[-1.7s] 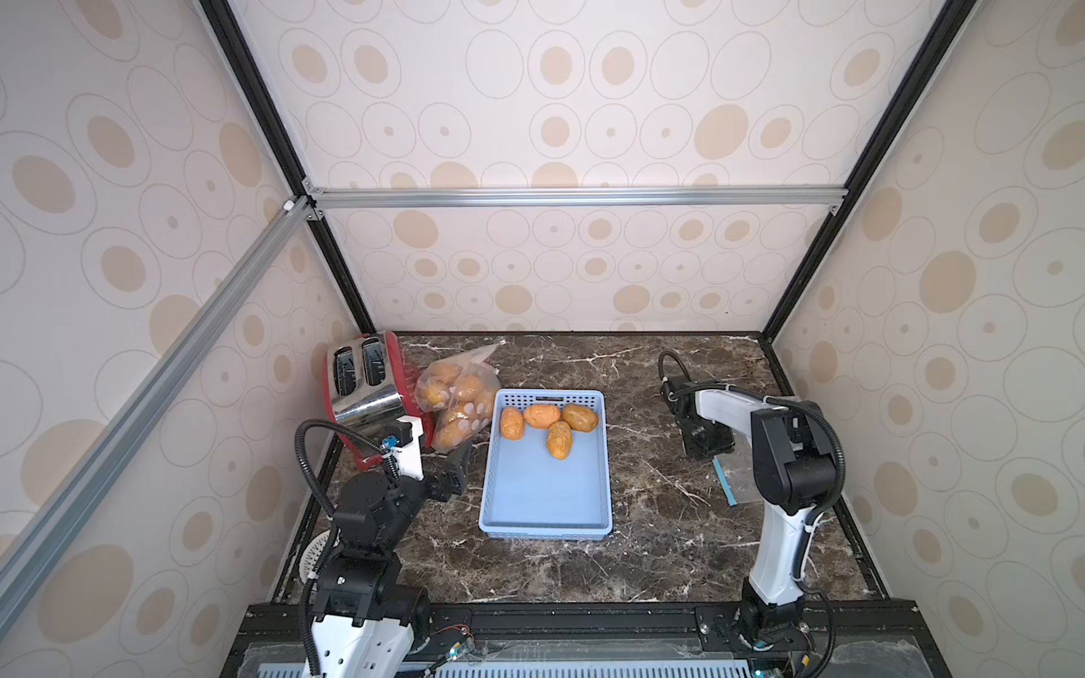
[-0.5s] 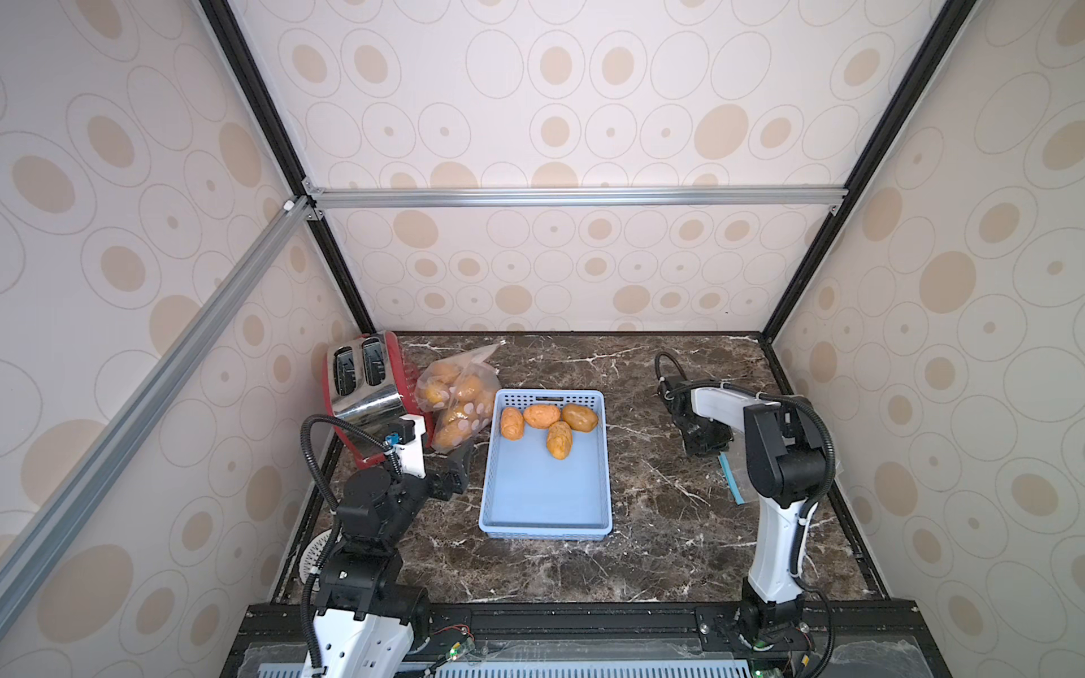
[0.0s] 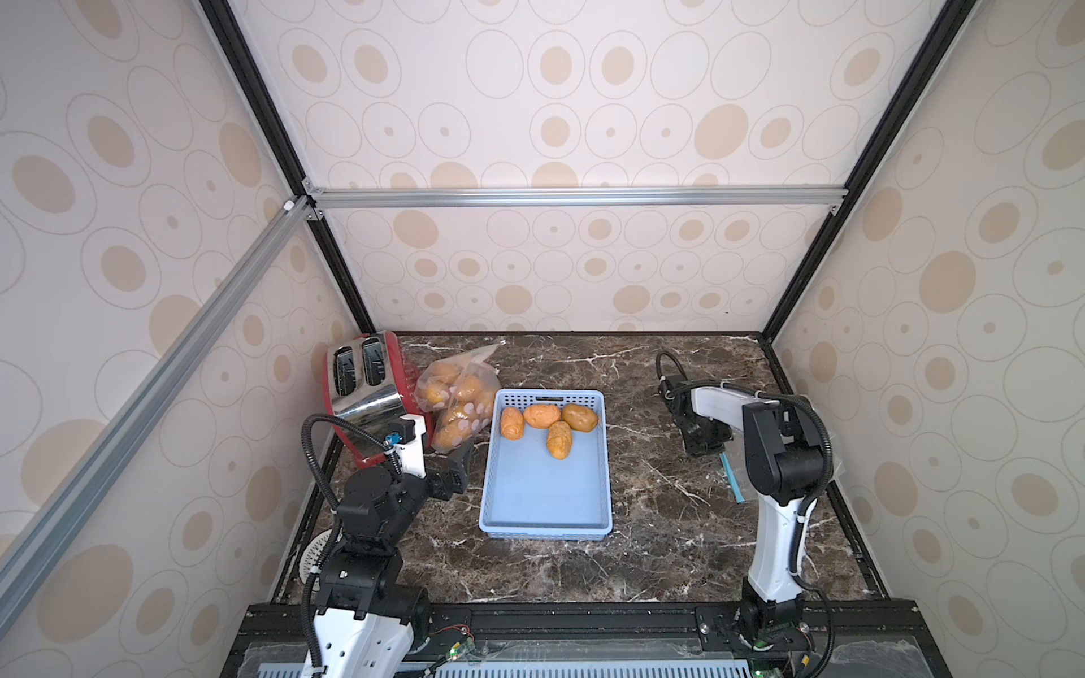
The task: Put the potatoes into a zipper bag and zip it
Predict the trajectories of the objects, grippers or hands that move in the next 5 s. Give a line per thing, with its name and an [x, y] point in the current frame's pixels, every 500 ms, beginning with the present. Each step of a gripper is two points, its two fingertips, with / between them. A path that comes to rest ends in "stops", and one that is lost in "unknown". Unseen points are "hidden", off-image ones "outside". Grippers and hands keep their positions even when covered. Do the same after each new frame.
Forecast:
clear zipper bag with blue seal: [754, 459] [711, 434] [666, 433] [649, 439] [648, 441] [646, 441] [642, 442] [642, 445] stops
robot's left gripper: [431, 435]/[472, 442] [427, 426]/[465, 430] [521, 420]/[549, 433] [586, 423]/[609, 431] [593, 422]/[609, 425] [605, 423]/[605, 423] [607, 424]/[608, 425] [606, 427]/[607, 427] [606, 429]/[611, 430] [602, 435]/[618, 440] [579, 412]/[608, 423]
robot's right gripper: [722, 450]/[723, 450] [676, 429]/[677, 430] [615, 429]/[616, 429] [610, 433]/[611, 433] [610, 434]/[611, 435] [613, 435]/[615, 435] [610, 435]/[614, 434] [611, 435]/[613, 434] [626, 445]/[627, 445] [628, 441]/[629, 441] [626, 435]/[627, 435]

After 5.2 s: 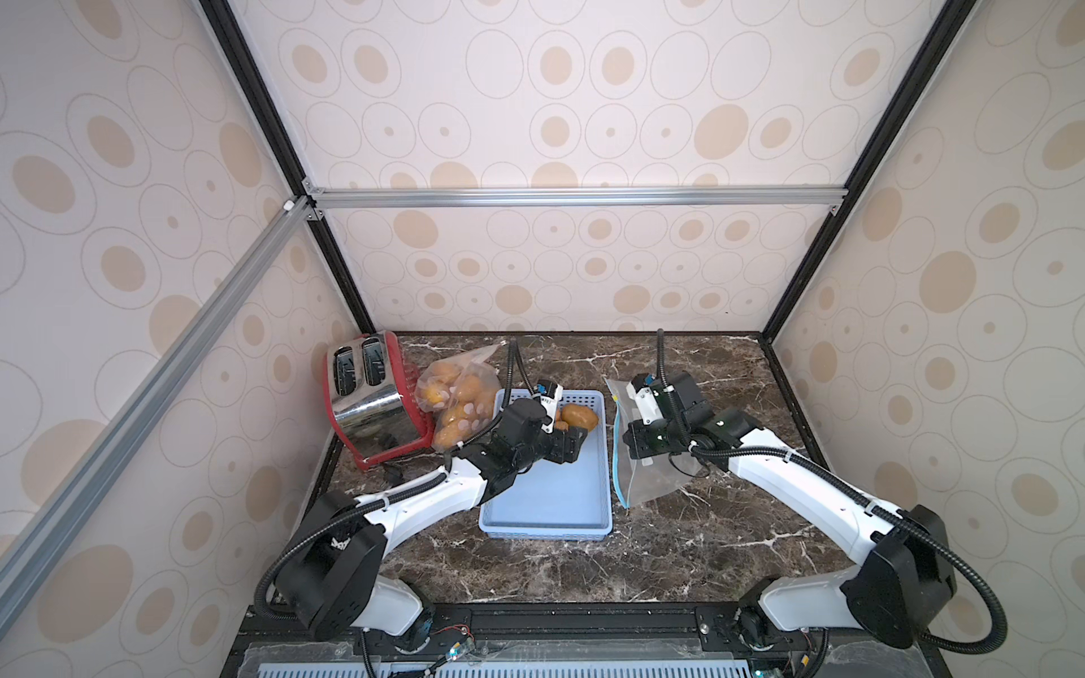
clear zipper bag with blue seal: [651, 446] [651, 449] [649, 449] [649, 449] [650, 450] [653, 454] [653, 455] [651, 457] [641, 449] [622, 429] [642, 428]
yellow-brown potato: [558, 439] [558, 439] [558, 439] [565, 441] [597, 448] [612, 453] [606, 455] [605, 459] [608, 465] [615, 471] [638, 464]
robot's left gripper: [552, 423]/[584, 430] [545, 439]/[577, 445] [552, 436]/[572, 439] [555, 435]/[572, 438] [597, 443]/[609, 450] [612, 448]/[623, 454] [601, 450]/[613, 455] [601, 449]/[615, 455] [602, 466]/[617, 473] [607, 455]/[627, 465] [604, 445]/[626, 458]

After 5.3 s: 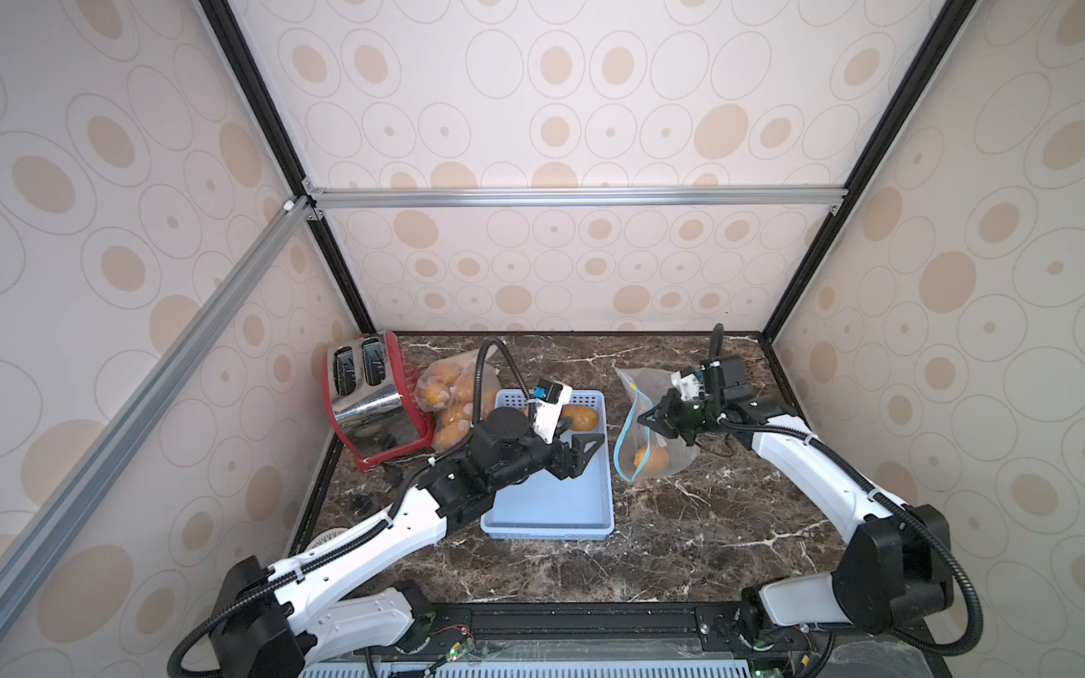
clear zipper bag with blue seal: [654, 427] [668, 411] [709, 412] [688, 451] [684, 462] [684, 460] [683, 459] [683, 459] [683, 459] [674, 456] [663, 453]
yellow-brown potato: [651, 459] [650, 451] [700, 454] [712, 482] [717, 492] [719, 492] [719, 492] [719, 492] [719, 492] [705, 488] [688, 485]
orange potato: hidden hidden [512, 422] hidden hidden hidden hidden hidden hidden hidden [593, 432]
robot's left gripper: [574, 421]/[602, 437] [552, 432]/[581, 446] [550, 436]/[578, 448] [559, 425]/[588, 435] [533, 403]/[564, 409] [512, 415]/[541, 418] [503, 424]/[532, 426] [505, 430]/[530, 432] [513, 432]/[532, 433] [522, 431]/[541, 433] [595, 451]/[607, 459]
robot's right gripper: [638, 420]/[639, 421] [678, 379]/[678, 380] [725, 390]/[726, 391] [649, 439]/[650, 440] [646, 447]/[648, 447] [647, 440]/[648, 441] [647, 440]/[648, 440] [647, 440]/[648, 440] [647, 440]/[648, 440] [643, 441]/[644, 442] [625, 433]/[625, 434]

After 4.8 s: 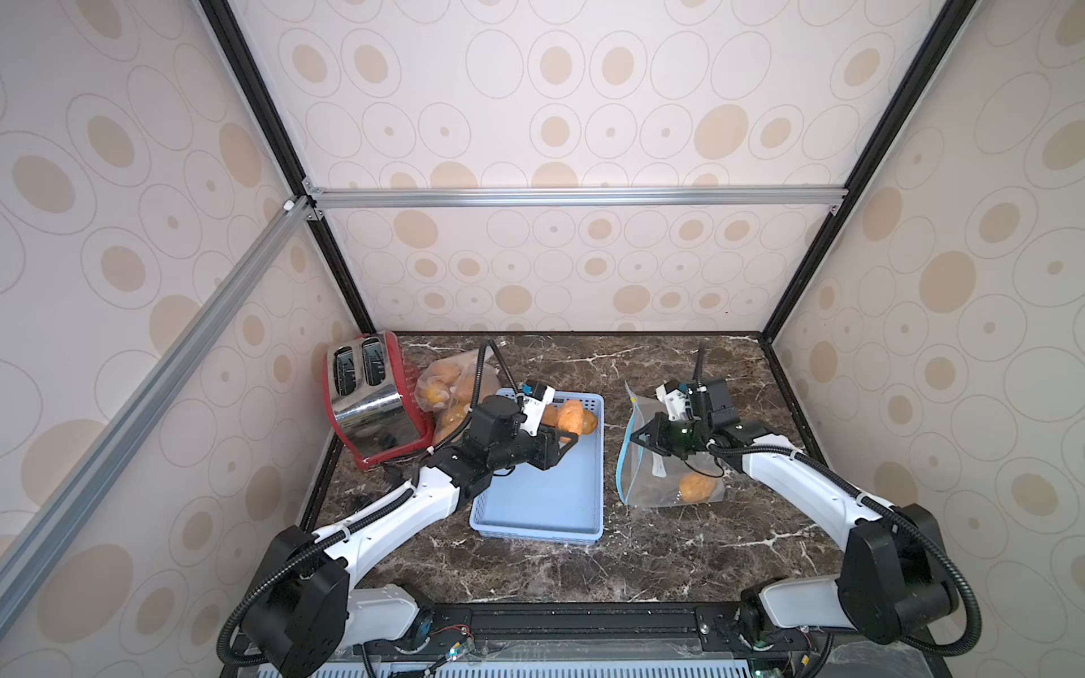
yellow-brown potato: [697, 486] [682, 484] [687, 486] [678, 485] [672, 481] [677, 482] [687, 483] stops
orange potato: [570, 419] [616, 445] [610, 444] [613, 453] [630, 464] [648, 475] stops
orange potato: [548, 419] hidden hidden hidden hidden hidden [548, 419] [547, 419] [546, 419] [549, 415] [585, 427]
robot's left gripper: [561, 433]/[576, 439] [610, 456]/[622, 465] [599, 457]/[613, 464] [604, 458]/[617, 467] [600, 453]/[620, 469] [565, 427]/[593, 441] [535, 425]/[565, 426] [534, 420]/[563, 419] [535, 421]/[556, 420] [536, 419]/[555, 418] [591, 424]/[606, 432]

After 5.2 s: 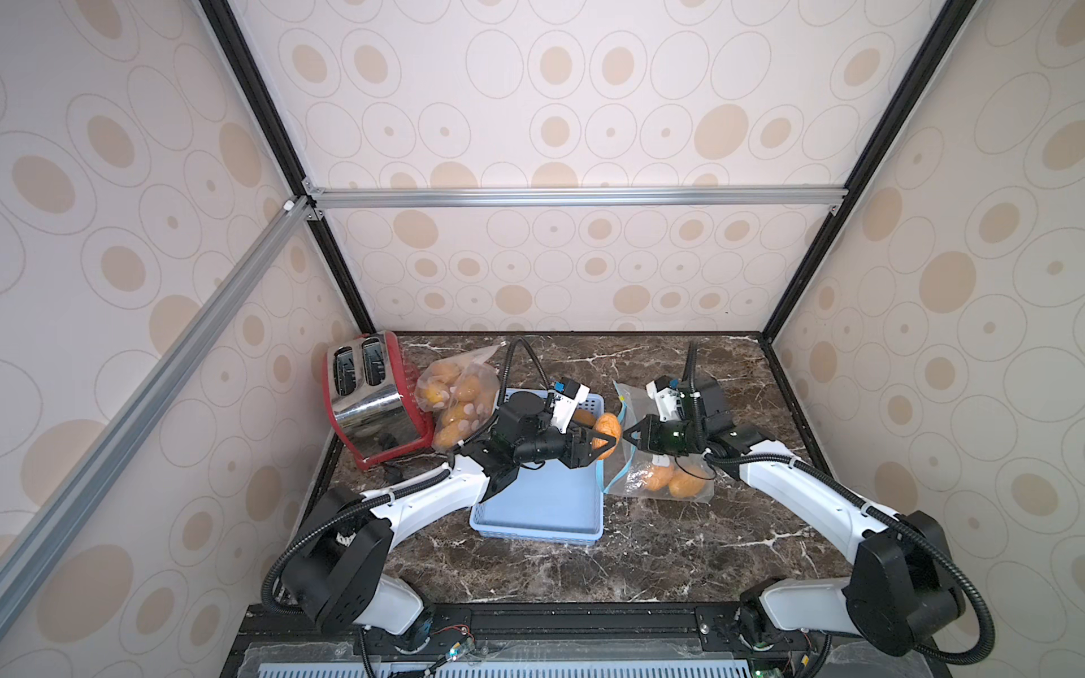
clear zipper bag with blue seal: [656, 449] [654, 448] [641, 447] [641, 447] [640, 447] [636, 439] [632, 431] [625, 435] [624, 437] [624, 429] [627, 424]
yellow-brown potato: [687, 483] [680, 482] [668, 480] [668, 481] [666, 481] [661, 470] [655, 459] [647, 464] [646, 464] [632, 463] [624, 470]
orange potato: [656, 478] [652, 478] [640, 478] [638, 478] [637, 478] [634, 470] [631, 460] [626, 464] [626, 464] [623, 458] [624, 455]
orange potato: [605, 436] [603, 434] [600, 434] [600, 448] [602, 457] [609, 454] [615, 452] [611, 461] [610, 464] [616, 455] [626, 443]
robot's left gripper: [600, 433]/[614, 441] [598, 433]/[612, 440] [596, 432]/[611, 440] [591, 445]/[607, 452] [598, 462]/[613, 469] [604, 449]/[623, 456] [601, 437]/[626, 445] [579, 412]/[606, 424] [570, 456]/[592, 463] [596, 445]/[597, 445] [613, 420]/[614, 420]

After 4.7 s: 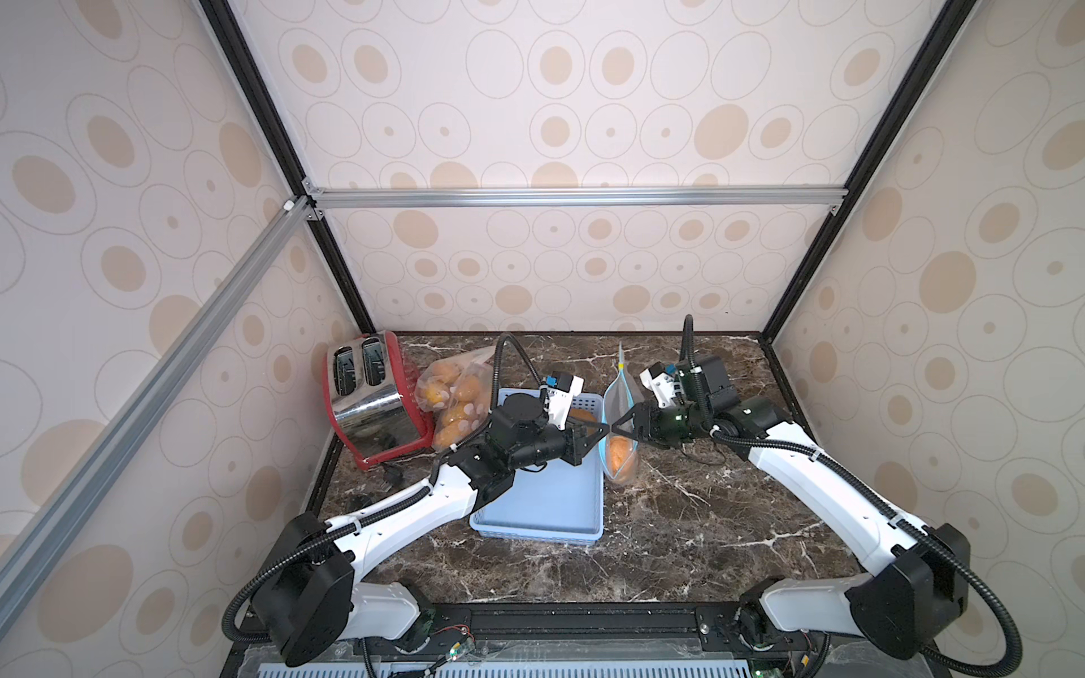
clear zipper bag with blue seal: [624, 425] [629, 424] [631, 420] [637, 418] [653, 430] [648, 453] [645, 451] stops
yellow-brown potato: [627, 463] [622, 473] [625, 459] [632, 450] [654, 467] [661, 488] stops
orange potato: [622, 456] [626, 454] [631, 444] [640, 433] [659, 435] [666, 461] stops
orange potato: [619, 451] [629, 439] [633, 418] [640, 404] [658, 424] [666, 453] stops
robot's left gripper: [606, 428]/[607, 429] [619, 402]/[620, 402] [619, 378]/[620, 378] [617, 386]/[617, 386] [643, 418]/[644, 418] [616, 450]/[616, 450] [610, 448]/[610, 448] [606, 448]/[608, 448] [557, 414]/[584, 415] [556, 428]/[584, 426] [558, 422]/[585, 417]
robot's right gripper: [613, 428]/[626, 433] [627, 430]/[629, 430] [645, 414]/[647, 414] [657, 413]/[658, 413] [673, 416]/[674, 416] [637, 435]/[652, 434] [631, 428]/[644, 427] [631, 421]/[632, 421] [618, 430]/[619, 430] stops

